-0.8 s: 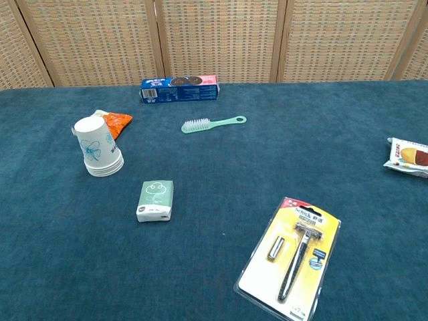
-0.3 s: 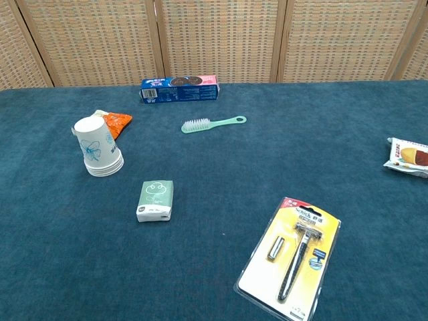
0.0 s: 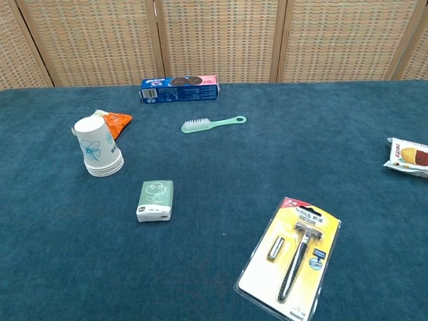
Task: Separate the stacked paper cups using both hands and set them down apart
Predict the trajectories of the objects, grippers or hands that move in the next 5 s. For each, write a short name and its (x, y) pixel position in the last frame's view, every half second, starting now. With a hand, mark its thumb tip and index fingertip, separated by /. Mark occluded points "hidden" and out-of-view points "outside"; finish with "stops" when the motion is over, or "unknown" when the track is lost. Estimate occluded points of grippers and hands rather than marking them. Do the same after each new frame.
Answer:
white paper cups with blue flower print (outer stack): (98, 144) (98, 144) (98, 144) (96, 144) (123, 96) (183, 64) (239, 63) (255, 68) (258, 75) (260, 80) (260, 80)
white paper cups with blue and green flower print (inner stack): (100, 149) (100, 149) (100, 149) (98, 150) (131, 100) (194, 67) (251, 65) (268, 70) (270, 77) (272, 81) (272, 81)
left robot hand: outside (72, 132)/(106, 74) (82, 146)/(107, 112) (89, 149)/(102, 120) (112, 96)/(116, 71) (168, 60)/(165, 41) (225, 57)/(220, 43) (242, 61)/(236, 51) (246, 68)/(239, 59) (248, 73)/(242, 64) (249, 74)/(243, 66)
right robot hand: outside outside outside outside outside outside outside (346, 75)/(319, 25) (314, 72)/(294, 36) (302, 68)/(289, 46) (297, 70)/(286, 54)

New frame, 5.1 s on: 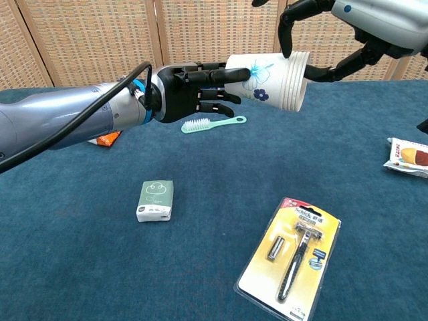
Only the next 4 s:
white paper cups with blue flower print (outer stack): (259, 80) (261, 80) (265, 80) (244, 77) (201, 71) (129, 87) (89, 123) (95, 146) (99, 150)
white paper cups with blue and green flower print (inner stack): (272, 81) (274, 80) (278, 79) (294, 74) (327, 79) (378, 111) (408, 143) (372, 178) (362, 194)
left robot hand: (249, 74)/(243, 66) (251, 76)/(244, 68) (254, 80)/(247, 70) (233, 76)/(226, 67) (190, 69)/(184, 57) (117, 87)/(121, 66) (79, 125)/(90, 99) (70, 129)/(95, 74) outside
right robot hand: (296, 70)/(287, 56) (298, 68)/(288, 58) (300, 66)/(296, 58) (319, 59)/(315, 50) (354, 61)/(350, 54) (398, 96)/(393, 93) (420, 130)/(413, 128) (422, 122)/(354, 82) outside

